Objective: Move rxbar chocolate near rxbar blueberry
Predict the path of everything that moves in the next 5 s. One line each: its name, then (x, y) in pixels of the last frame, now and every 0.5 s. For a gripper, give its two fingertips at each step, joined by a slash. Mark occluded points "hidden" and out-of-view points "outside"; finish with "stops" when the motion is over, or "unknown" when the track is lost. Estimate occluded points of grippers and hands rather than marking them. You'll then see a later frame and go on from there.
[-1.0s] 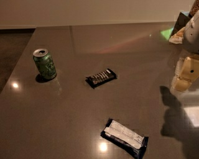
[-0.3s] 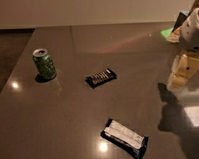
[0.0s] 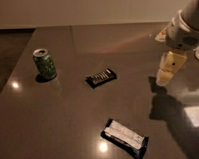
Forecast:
black chocolate rxbar: (101, 79) (101, 79) (101, 79) (101, 79) (101, 79) (101, 79) (101, 79) (102, 79) (105, 80) (110, 83) (111, 83)
robot gripper: (160, 84)/(156, 39) (147, 79)/(143, 39) (138, 76)/(132, 41) (130, 78)/(123, 45) (122, 84)/(113, 52) (115, 89)/(102, 58) (109, 87)/(99, 66) (106, 82)/(101, 72) (108, 82)/(104, 74) (114, 83)/(111, 79) (119, 89)/(116, 86)

